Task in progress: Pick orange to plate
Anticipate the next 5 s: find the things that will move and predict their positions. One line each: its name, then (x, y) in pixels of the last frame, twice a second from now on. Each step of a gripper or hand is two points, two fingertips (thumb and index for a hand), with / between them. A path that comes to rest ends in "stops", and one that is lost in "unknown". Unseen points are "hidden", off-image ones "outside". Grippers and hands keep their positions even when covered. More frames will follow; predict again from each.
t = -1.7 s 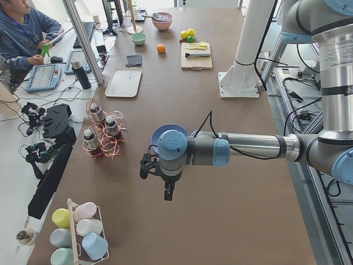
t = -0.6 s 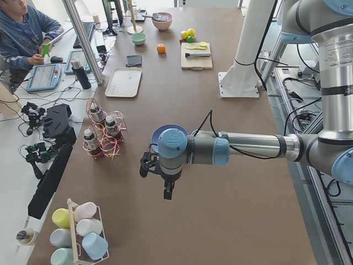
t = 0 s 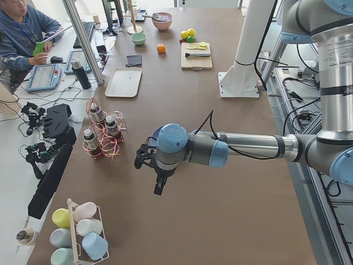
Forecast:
blue plate: (170, 140) (170, 140) (170, 140) (170, 140) (170, 140) (170, 140) (170, 140) (171, 140) (171, 138) (167, 119) (164, 100)
hand on the left: (45, 54)/(47, 55) (51, 56)/(55, 57) (56, 57)/(61, 59) stops
robot's left gripper: (158, 190)/(165, 171) (150, 192)/(159, 173) (146, 187)/(155, 169) (154, 182)/(160, 163) (162, 172)/(165, 155) (165, 164)/(167, 148) (162, 161)/(164, 147) (164, 160)/(165, 150) (165, 158)/(166, 152) (167, 146)/(167, 145) (162, 118)/(162, 118)
robot's right gripper: outside outside outside outside (171, 7)/(170, 3) (168, 17)/(167, 12) stops

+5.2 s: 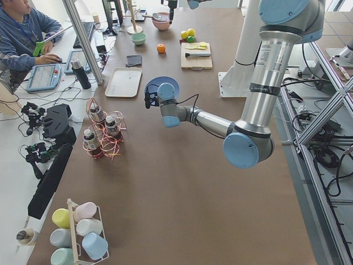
blue plate: (162, 91) (166, 84) (169, 82) stops
hand on the left: (56, 57)/(61, 59) (55, 57)/(59, 58) (53, 55)/(57, 57) (50, 53)/(53, 56) (40, 53)/(43, 55) stops
robot's left gripper: (162, 108)/(162, 107) (167, 95)/(166, 95) (171, 94)/(171, 94) (171, 96)/(171, 93) (163, 106)/(162, 94) (147, 132)/(149, 118) (139, 168)/(147, 151) (145, 179)/(153, 160) (147, 180)/(154, 162) stops
robot's right gripper: (167, 19)/(167, 14) (167, 20)/(167, 15) (168, 20)/(167, 15) (166, 21)/(166, 16) (160, 29)/(160, 24) (156, 39)/(157, 34) (154, 42)/(154, 36) (155, 44)/(155, 38) (156, 47)/(156, 40) (158, 49)/(158, 42) (156, 49)/(156, 44)

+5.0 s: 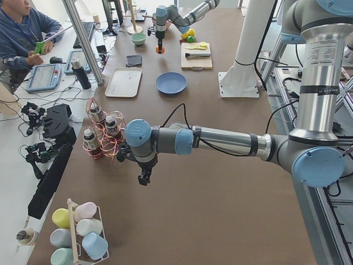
orange: (160, 50) (164, 61) (167, 73) (169, 78) (171, 81) stops
robot's left gripper: (148, 181)/(155, 163) (148, 181)/(155, 163) (148, 181)/(155, 163) (148, 181)/(155, 162) (148, 181)/(155, 162) (148, 181)/(155, 163) (150, 187)/(157, 168) (155, 193)/(161, 174) stops
robot's right gripper: (157, 49)/(156, 44) (158, 57)/(159, 51) (162, 74)/(165, 68) (166, 79)/(168, 73) (167, 82)/(169, 76) (166, 82)/(169, 74) (158, 71)/(161, 64) (150, 44)/(151, 37) (155, 15)/(152, 9) outside outside

